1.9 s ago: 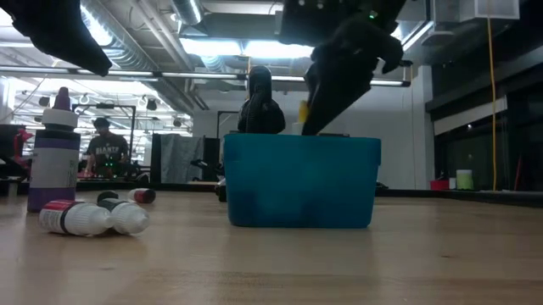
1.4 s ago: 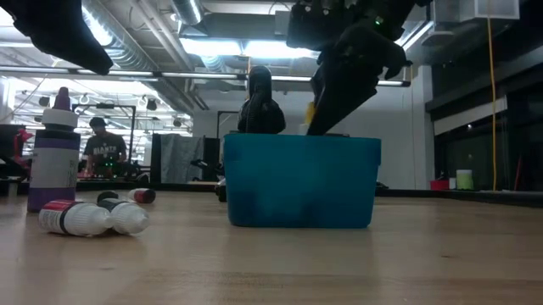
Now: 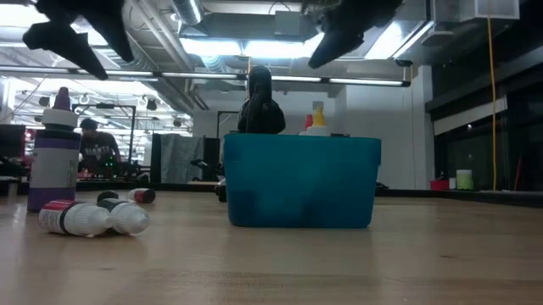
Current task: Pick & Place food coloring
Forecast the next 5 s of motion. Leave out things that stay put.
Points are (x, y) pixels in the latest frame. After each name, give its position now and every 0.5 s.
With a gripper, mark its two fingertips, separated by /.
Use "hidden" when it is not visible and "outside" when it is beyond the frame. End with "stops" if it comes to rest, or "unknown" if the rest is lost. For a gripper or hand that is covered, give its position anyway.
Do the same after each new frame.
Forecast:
robot's left gripper: (108, 79)/(132, 63) (116, 95)/(152, 83) (106, 99)/(149, 89) (95, 64)/(148, 66) (153, 118)/(195, 113) (165, 133)/(202, 125) (160, 148)/(199, 141) (160, 150)/(196, 146) (143, 159)/(181, 158) stops
robot's right gripper: (323, 49)/(313, 65) (349, 21)/(329, 44) (353, 62)/(342, 64) (341, 55)/(339, 59) (364, 70)/(360, 73) (414, 17)/(401, 36) (468, 100)/(446, 111) (467, 107)/(446, 120) (455, 92)/(439, 105) (472, 78)/(447, 94) (456, 61)/(433, 78)

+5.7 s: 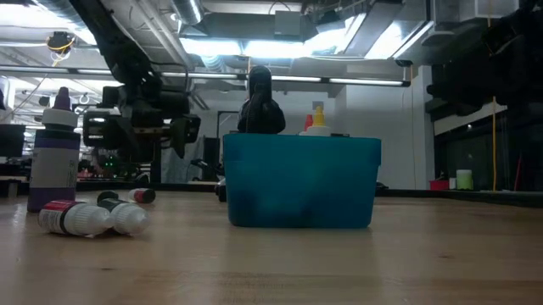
robot's left gripper: (144, 159)/(182, 156) (142, 162)/(181, 154) (130, 161)/(172, 158) (127, 167)/(169, 167) (99, 185)/(146, 185) (102, 200)/(146, 198) (111, 201)/(153, 198) (115, 200)/(152, 199) (117, 200)/(151, 198) (121, 200)/(148, 199) (123, 201)/(145, 200)

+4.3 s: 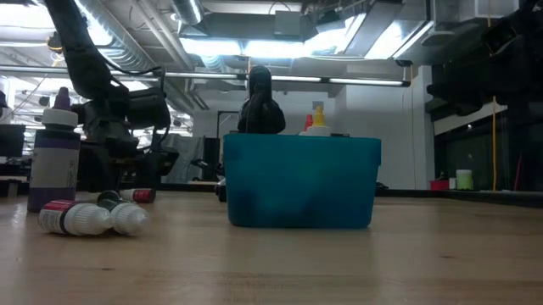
small red food coloring bottle: (136, 196) (135, 196) (135, 196) (135, 196) (164, 143) hidden hidden (303, 48) hidden hidden hidden
robot's left gripper: (119, 200)/(149, 199) (122, 201)/(147, 200) (125, 201)/(143, 200) (131, 202)/(140, 200) (203, 155)/(208, 150) outside outside (303, 31)/(307, 26) (302, 71)/(307, 67) (298, 115)/(303, 112) (284, 149)/(288, 148)

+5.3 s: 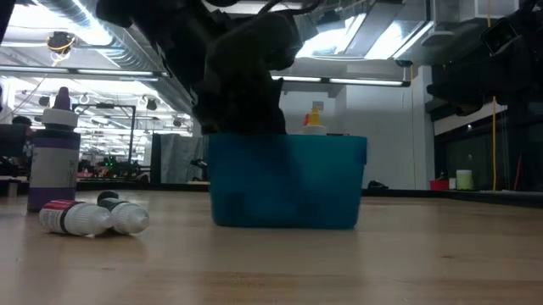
teal plastic bin: (287, 180) (284, 180) (274, 180) stops
small dark food coloring bottle: (108, 200) (108, 200) (108, 200) (108, 200) (108, 200) (108, 200) (108, 200) (108, 200) (111, 200) (121, 200) (130, 200)
robot's left gripper: (293, 174)/(297, 173) (290, 179)/(296, 177) (288, 152)/(302, 143) (226, 115)/(249, 102) (170, 104)/(193, 97) (130, 134)/(164, 134) (117, 165)/(155, 167) (94, 188)/(136, 192) (91, 203)/(136, 205) (102, 207)/(135, 208) (121, 209)/(136, 209)

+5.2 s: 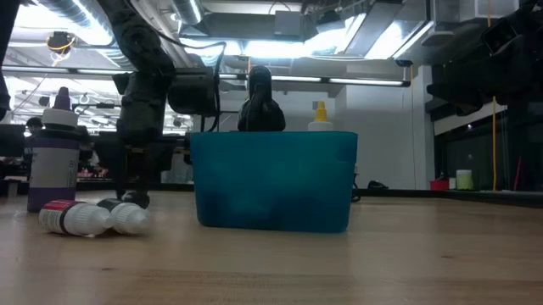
small dark food coloring bottle: (134, 200) (122, 200) (120, 200) (120, 200) (121, 200) (128, 193) (159, 159) (187, 115) (232, 77) (261, 93) hidden
robot's left gripper: (125, 209)/(137, 209) (127, 209)/(137, 209) (104, 209)/(137, 208) (96, 209)/(137, 209) (114, 208)/(137, 208) (126, 209)/(137, 208) (172, 175)/(179, 172) (188, 116)/(192, 111) (244, 55)/(246, 51) (272, 78)/(274, 74) (292, 127)/(295, 125)

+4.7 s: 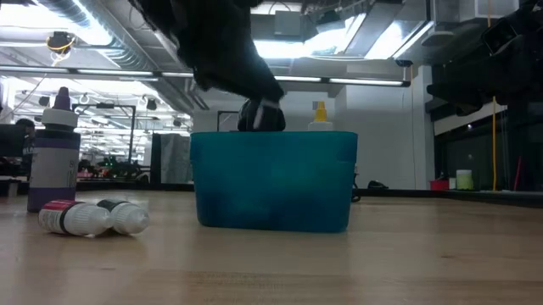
robot's left gripper: (280, 100)/(282, 97) (297, 142)/(300, 141) (300, 169)/(303, 169) (300, 162)/(307, 161) (268, 104)/(271, 90) (148, 101)/(138, 75) (110, 60)/(130, 18) (119, 74)/(88, 14) (48, 112)/outside (57, 101)/outside (99, 183)/outside

